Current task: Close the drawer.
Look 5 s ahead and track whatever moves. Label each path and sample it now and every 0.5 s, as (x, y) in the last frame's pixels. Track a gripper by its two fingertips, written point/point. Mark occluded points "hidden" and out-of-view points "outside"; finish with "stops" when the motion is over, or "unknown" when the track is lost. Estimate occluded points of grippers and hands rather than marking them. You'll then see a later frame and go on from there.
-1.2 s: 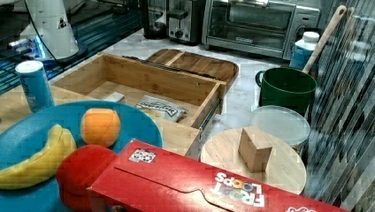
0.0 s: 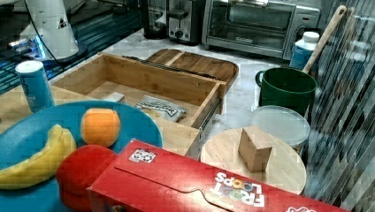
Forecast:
wooden drawer with black handle: (139, 98) (139, 98) (139, 98) (139, 98) (139, 98) (139, 98) (133, 104) (124, 113) (111, 127) (101, 137) (95, 144)
robot gripper: outside outside outside outside (196, 57)/(198, 55) (189, 70)/(191, 68) (182, 78)/(185, 76) (175, 85)/(177, 83) (162, 95)/(165, 93) (153, 105)/(156, 103) (146, 114)/(149, 112)

